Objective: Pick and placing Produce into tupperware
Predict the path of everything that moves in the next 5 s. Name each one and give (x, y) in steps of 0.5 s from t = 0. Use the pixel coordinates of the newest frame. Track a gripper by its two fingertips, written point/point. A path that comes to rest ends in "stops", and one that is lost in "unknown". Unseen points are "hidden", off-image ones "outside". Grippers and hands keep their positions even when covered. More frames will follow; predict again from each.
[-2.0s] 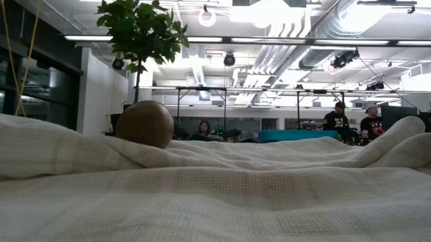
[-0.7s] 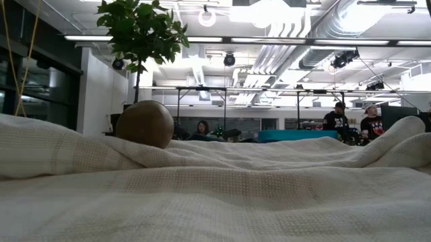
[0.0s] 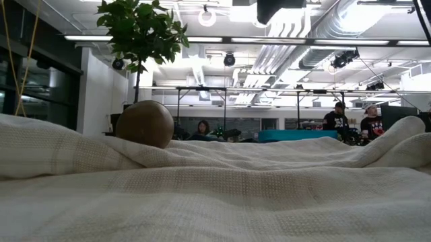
robot's left gripper: outside outside outside outside outside outside outside outside outside outside (154, 26)/(154, 22)
robot's right gripper: (260, 21)/(264, 25) (276, 58)/(279, 60) (270, 88)/(273, 89) (266, 91)/(269, 91) (279, 107)/(282, 107) (293, 125)/(297, 126) (285, 126)/(289, 127) (285, 126)/(290, 127) (277, 119)/(283, 121) (248, 82)/(252, 88) (247, 68)/(248, 76)

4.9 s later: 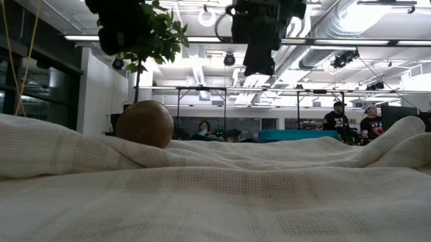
robot's left gripper: (154, 18)/(154, 13) (153, 34)/(153, 30) (152, 34)/(152, 30) (156, 34)/(157, 30) (163, 36)/(164, 33) (170, 29)/(171, 26) stops
robot's right gripper: (247, 65)/(248, 75) (268, 96)/(266, 100) (273, 97)/(275, 101) (284, 84)/(287, 90) (299, 103)/(302, 106) (312, 118)/(312, 120) (306, 133)/(304, 134) (291, 140)/(290, 141) (274, 144)/(274, 144) (275, 147)/(275, 147) (275, 152)/(275, 153)

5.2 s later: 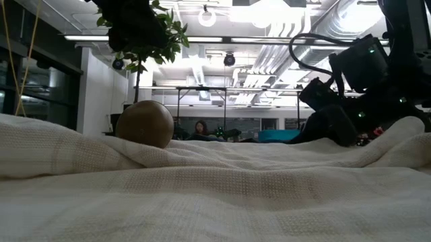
robot's left gripper: (168, 32)/(169, 29) (168, 32)/(169, 29) (168, 32)/(169, 29) (168, 32)/(169, 29) (168, 32)/(169, 29) (167, 32)/(168, 30) (162, 36)/(163, 33) (160, 36)/(161, 33) (160, 36)/(161, 32) (159, 34)/(160, 30) (157, 33)/(159, 29)
robot's right gripper: (277, 154)/(276, 155) (268, 158)/(268, 158) (270, 162)/(270, 162) (265, 153)/(265, 153) (252, 125)/(254, 127) (253, 112)/(255, 114) (239, 98)/(240, 101) (235, 63)/(236, 66) (269, 46)/(271, 48) (282, 53)/(285, 55) (283, 86)/(285, 87)

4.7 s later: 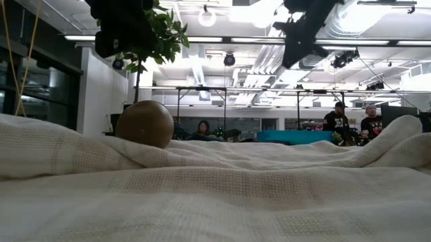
robot's right gripper: (283, 66)/(285, 68) (281, 98)/(284, 99) (285, 113)/(287, 114) (282, 115)/(287, 116) (256, 83)/(260, 86) (259, 43)/(263, 49) (276, 60)/(276, 68) (257, 109)/(257, 113) (255, 131)/(254, 133) (259, 140)/(257, 141) (260, 143)/(258, 143)

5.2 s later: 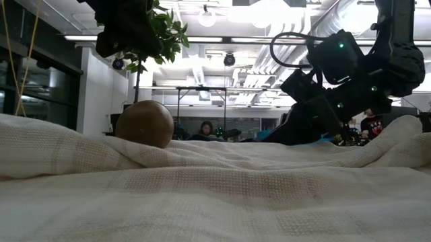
robot's right gripper: (261, 145)/(259, 145) (253, 153)/(252, 153) (250, 151)/(248, 151) (250, 152)/(248, 151) (245, 133)/(244, 134) (250, 126)/(249, 128) (243, 134)/(243, 135) (236, 144)/(236, 145) (240, 158)/(240, 158) (242, 165)/(242, 165) (244, 169)/(243, 168)

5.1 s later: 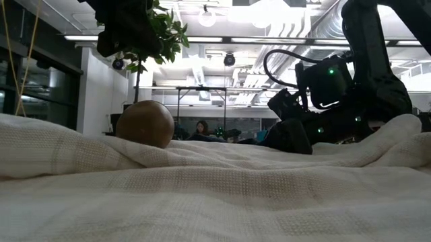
robot's left gripper: (161, 37)/(163, 34) (161, 38)/(163, 34) (161, 37)/(163, 34) (161, 38)/(162, 34) (159, 35)/(160, 32) (159, 35)/(160, 32) (159, 35)/(160, 32) (159, 35)/(160, 32) (157, 36)/(159, 32) (154, 39)/(155, 36) (129, 18)/(128, 12)
robot's right gripper: (244, 169)/(244, 168) (244, 169)/(244, 169) (231, 147)/(231, 148) (208, 99)/(209, 101) (222, 54)/(222, 58) (248, 50)/(249, 53) (260, 58)/(262, 59) (275, 94)/(278, 95) (284, 123)/(287, 124) (282, 124)/(290, 126) (248, 76)/(252, 84)

